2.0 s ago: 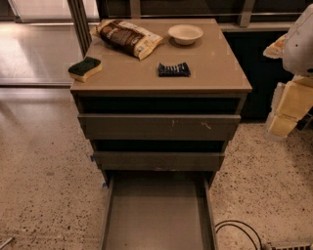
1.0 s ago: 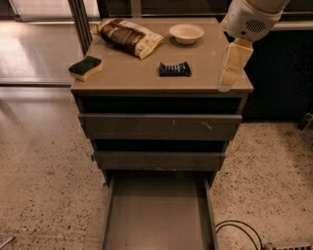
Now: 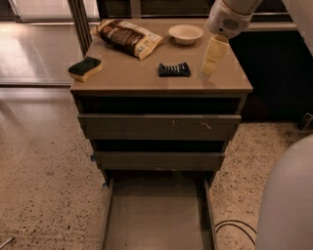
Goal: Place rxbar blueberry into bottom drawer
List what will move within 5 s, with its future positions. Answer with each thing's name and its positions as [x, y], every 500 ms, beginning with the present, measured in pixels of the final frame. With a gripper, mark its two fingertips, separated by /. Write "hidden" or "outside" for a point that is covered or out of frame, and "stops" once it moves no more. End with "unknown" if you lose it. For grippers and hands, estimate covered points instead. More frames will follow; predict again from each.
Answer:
robot gripper with yellow fingers: [204, 78]/[205, 62] [197, 74]/[198, 57] [190, 75]/[191, 58] [181, 81]/[182, 62] [174, 85]/[176, 65] [172, 85]/[174, 66] [170, 87]/[173, 68] [169, 88]/[172, 69] stops

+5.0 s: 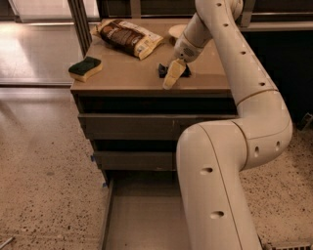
dark blue rxbar snack bar: [174, 71] [174, 72] [174, 74] [174, 75] [174, 68] [174, 62] [173, 61] [171, 62] [169, 63] [166, 78] [164, 92]
robot gripper with yellow fingers: [167, 87]/[171, 69] [166, 85]/[170, 70] [166, 83]/[168, 71] [165, 82]/[168, 72] [164, 74]/[166, 64] [166, 68]/[167, 56] [166, 66]/[165, 53] [165, 68]/[163, 53] [164, 69]/[161, 53] [162, 84]/[158, 67] [161, 99]/[154, 81]

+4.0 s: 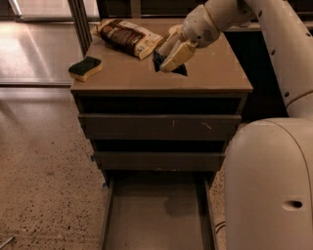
dark blue rxbar snack bar: [169, 63] [166, 78] [164, 92] [162, 105] [162, 116] [162, 130] [164, 152] [166, 167] [168, 177] [171, 190] [175, 200]
robot gripper with yellow fingers: [164, 69]/[161, 53] [162, 84]/[158, 67] [161, 99]/[154, 81] [160, 113]/[152, 94] [160, 124]/[152, 106] [160, 139]/[152, 121] [161, 159]/[154, 142] [162, 174]/[155, 157] [164, 185]/[158, 168] [166, 198]/[162, 182] [168, 208]/[166, 192]

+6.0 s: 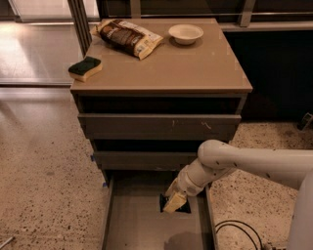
dark blue rxbar snack bar: [175, 204] [169, 208] [163, 211] [163, 216] [161, 219] [158, 225] [160, 231] [163, 236] stops
robot gripper with yellow fingers: [167, 211]/[167, 196] [161, 215]/[162, 202] [156, 217]/[158, 206] [155, 221]/[158, 210] [154, 225]/[156, 214] [152, 230]/[154, 220] [153, 236]/[156, 226] [156, 240]/[158, 231] stops

